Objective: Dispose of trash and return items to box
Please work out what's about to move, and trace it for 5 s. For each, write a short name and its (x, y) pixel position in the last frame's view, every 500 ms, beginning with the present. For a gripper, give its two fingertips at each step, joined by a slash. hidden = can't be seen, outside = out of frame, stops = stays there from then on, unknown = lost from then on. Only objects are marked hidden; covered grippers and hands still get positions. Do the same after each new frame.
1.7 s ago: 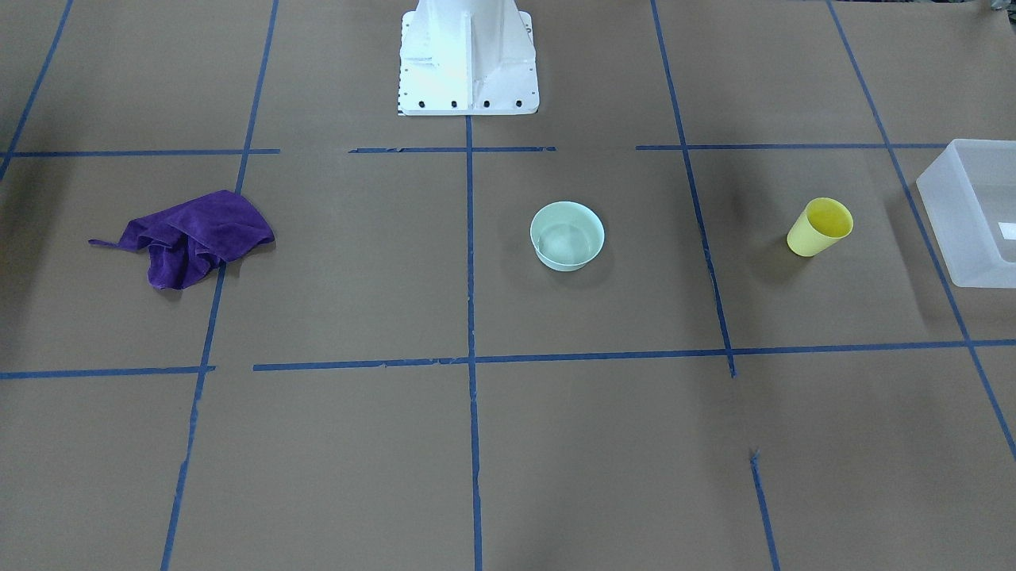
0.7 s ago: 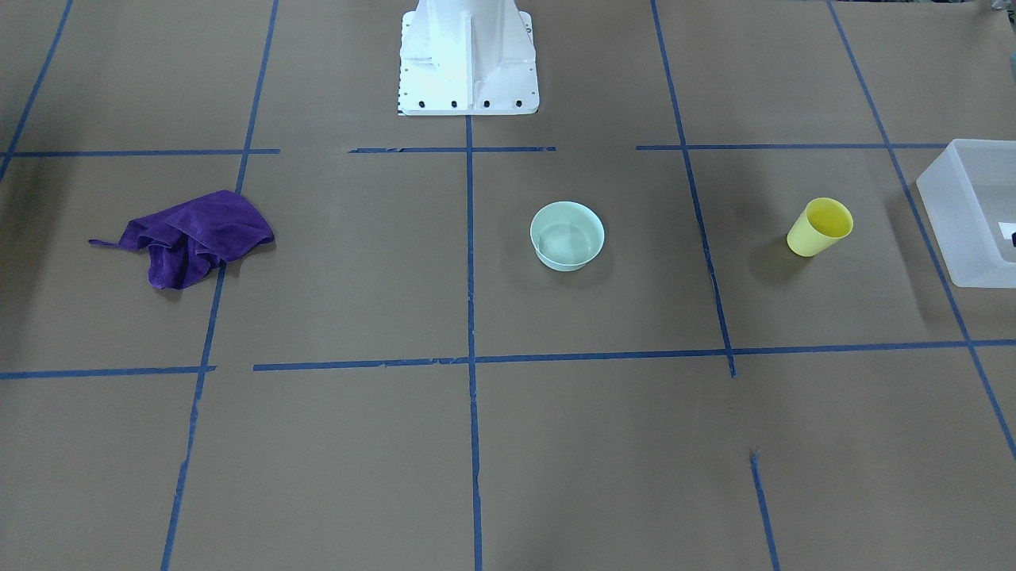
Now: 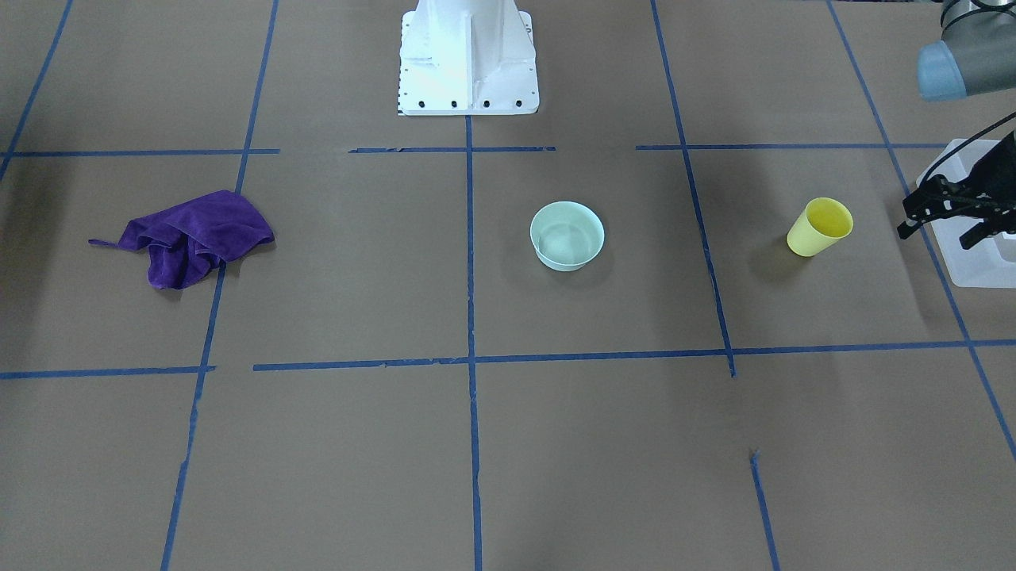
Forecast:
yellow cup: (819, 227) (819, 227) (819, 227) (819, 222) (818, 212) (817, 202) (819, 196) (830, 196) (879, 209) hidden hidden
robot's left gripper: (962, 246)/(904, 236) (898, 226)/(848, 219) (880, 227)/(830, 223) (865, 227)/(819, 223) (842, 229)/(828, 228) (828, 212)/(826, 211) (836, 194)/(834, 194) (847, 201)/(845, 201) (898, 214)/(896, 214) outside outside
robot's right gripper: outside outside outside outside outside outside outside (77, 234)/(16, 229) (143, 230)/(87, 224) (180, 231)/(126, 224) (214, 243)/(160, 237)

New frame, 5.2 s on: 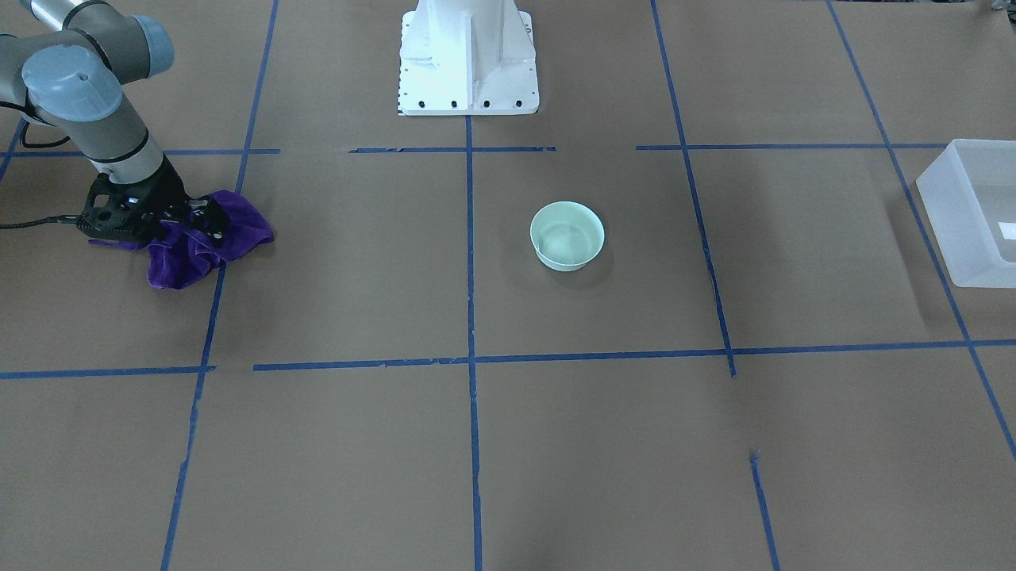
yellow cup: hidden hidden hidden hidden hidden hidden hidden (998, 193) (993, 199) (989, 206) (984, 213)
purple cloth: (195, 238) (195, 238) (179, 224) (161, 209) (136, 194) (60, 188) (33, 175) (10, 163) hidden hidden hidden
robot's left gripper: outside outside outside outside outside outside outside outside (1012, 211)/(1010, 210) outside/(995, 211) outside/(996, 202)
robot's right gripper: (217, 249)/(163, 242) (213, 252)/(162, 245) (196, 249)/(188, 248) (175, 225)/(172, 225) (111, 205)/(107, 205) (27, 196)/(23, 196) outside outside outside outside outside

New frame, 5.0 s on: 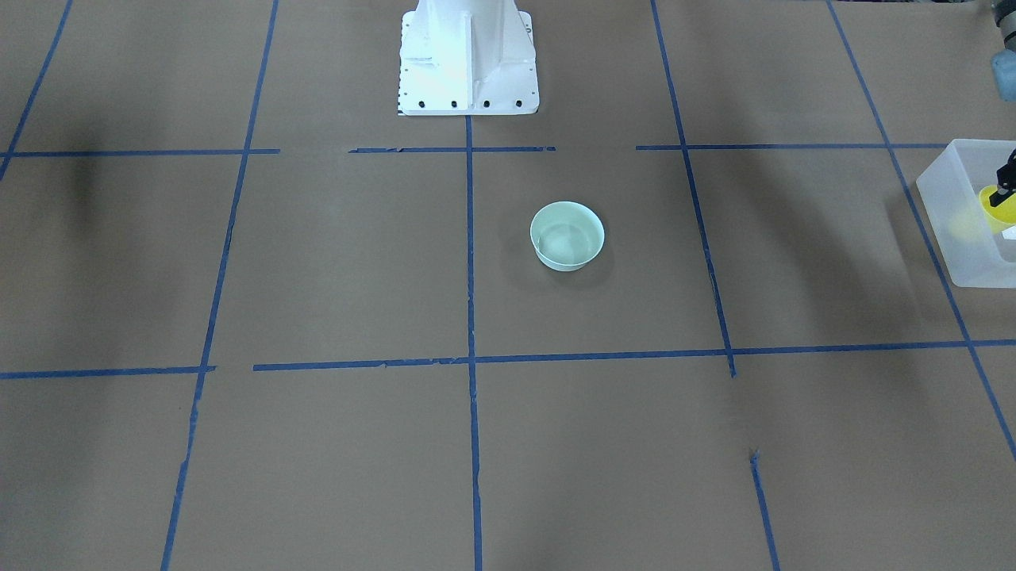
robot's left gripper: outside/(995, 202) outside outside (947, 213)/(887, 202) (809, 198)/(759, 187) (710, 191)/(663, 181) (649, 191)/(603, 187) (627, 209)/(580, 211) (624, 225)/(580, 229) (615, 231)/(584, 234) (596, 232)/(595, 232)

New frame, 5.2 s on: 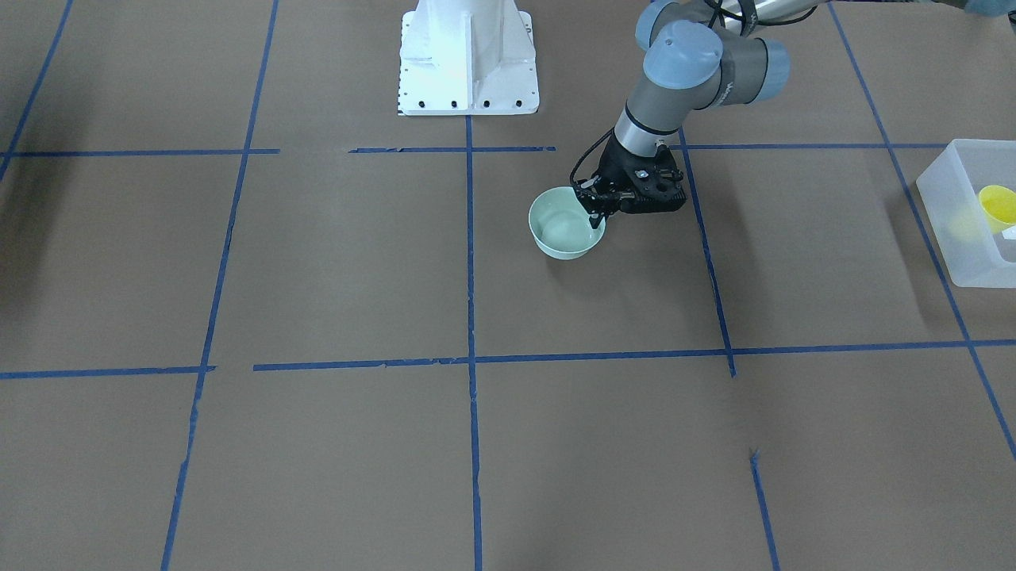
pale green bowl: (565, 224) (652, 229) (740, 235) (827, 241) hidden hidden hidden hidden hidden hidden hidden
robot's left gripper: (597, 223)/(595, 223) (643, 223)/(641, 223) (718, 238)/(716, 238) (854, 247)/(852, 247) outside outside outside outside outside outside outside

